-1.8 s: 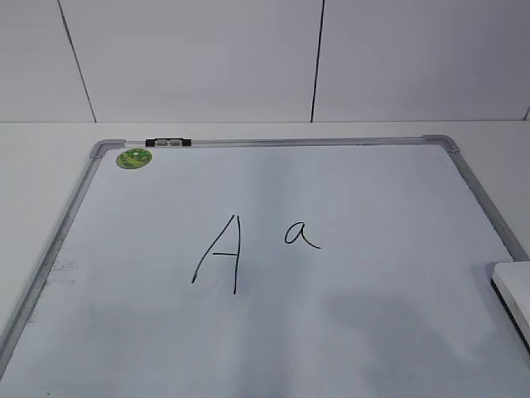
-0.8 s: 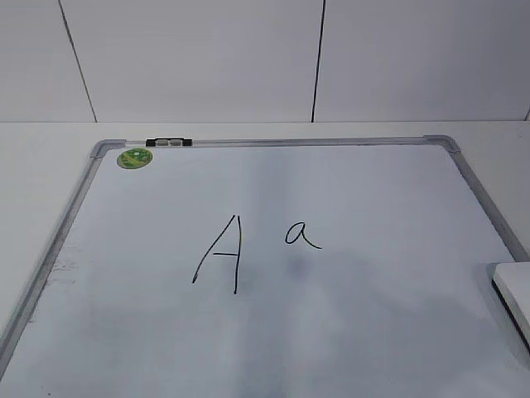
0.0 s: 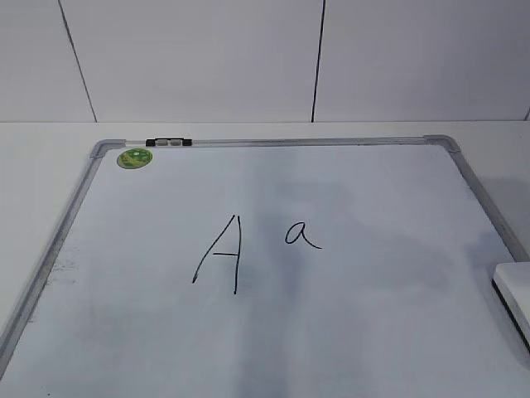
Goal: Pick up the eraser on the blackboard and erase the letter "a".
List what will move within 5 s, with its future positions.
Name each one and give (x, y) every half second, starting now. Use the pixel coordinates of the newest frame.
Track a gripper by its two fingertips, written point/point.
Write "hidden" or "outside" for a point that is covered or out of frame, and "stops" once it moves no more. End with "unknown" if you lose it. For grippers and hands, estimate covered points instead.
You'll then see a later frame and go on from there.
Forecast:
right gripper: outside outside outside outside (528, 318)/(528, 305) (525, 315)/(528, 302) (521, 316)/(528, 304) (519, 323)/(528, 310) (515, 328)/(528, 314) stops

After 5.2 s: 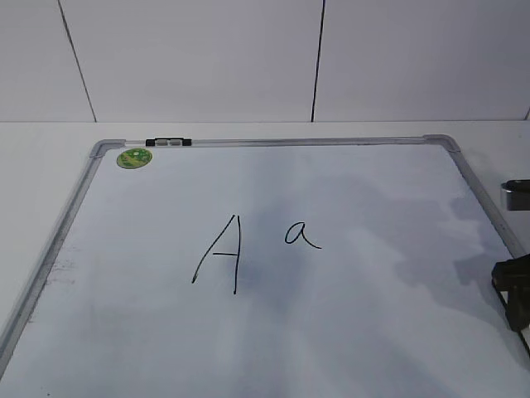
white board eraser: (528, 314) (528, 314) (528, 307) (528, 300) (504, 283) (451, 253) (407, 232) stops
right gripper: (516, 331)/(528, 318) (516, 331)/(528, 317) (517, 325)/(528, 311) (517, 319)/(528, 305) (488, 299)/(510, 284) (426, 263)/(470, 246) (376, 239)/(436, 220) (373, 243)/(433, 223) stops

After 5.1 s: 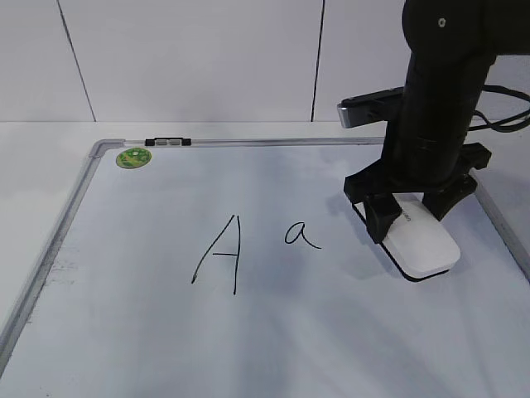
white board eraser: (407, 235) (407, 235) (407, 235) (407, 235) (407, 235) (401, 235) (378, 238) (356, 241) (348, 244) (330, 254) (321, 256)
left gripper: outside (1, 240)/(31, 237) (15, 251)/(43, 248) (28, 259)/(52, 256) (38, 258)/(52, 256) stops
right gripper: (377, 243)/(436, 222) (377, 243)/(436, 222) (377, 243)/(436, 222) (377, 243)/(436, 222) (377, 243)/(436, 222) (371, 244)/(430, 223) (350, 248)/(405, 226) (330, 252)/(380, 230) (323, 256)/(372, 233) (306, 266)/(353, 241) (296, 269)/(345, 243)

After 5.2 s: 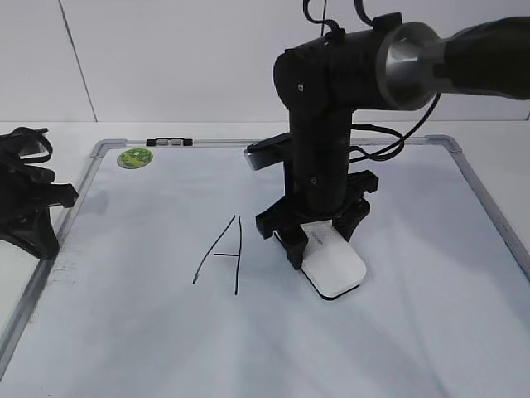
white board eraser: (321, 255) (330, 236) (345, 219) (357, 174) (415, 130) (460, 148) (497, 181) (510, 210) (503, 227) (498, 233) (496, 232)
right gripper: (296, 269)/(345, 243) (306, 248)/(355, 226) (322, 229)/(370, 210) (329, 183)/(383, 164) (380, 136)/(447, 117) (425, 152)/(487, 136) (465, 185)/(516, 173) (481, 214)/(528, 204) (475, 233)/(528, 223) (469, 239)/(528, 230) (467, 238)/(528, 230)

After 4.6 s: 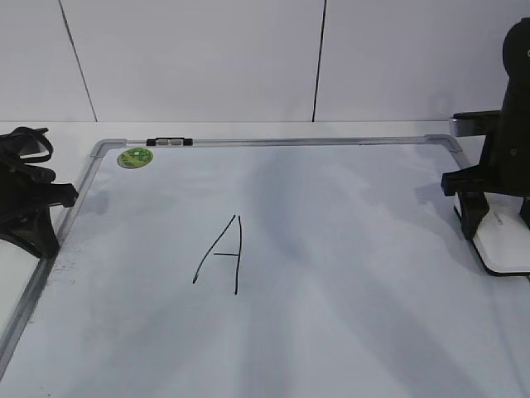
left gripper: (40, 257)/(54, 256) (40, 257)/(54, 256) (39, 257)/(54, 256) (39, 251)/(56, 249) (34, 224)/(55, 222) (26, 205)/(49, 202) (19, 195)/(42, 192) (9, 182)/(33, 178) outside outside outside
right gripper: (469, 240)/(528, 231) (467, 238)/(528, 229) (465, 239)/(528, 231) (463, 242)/(525, 235) (461, 244)/(523, 238) (461, 247)/(525, 241) (465, 215)/(528, 209) (472, 155)/(528, 150) outside outside outside

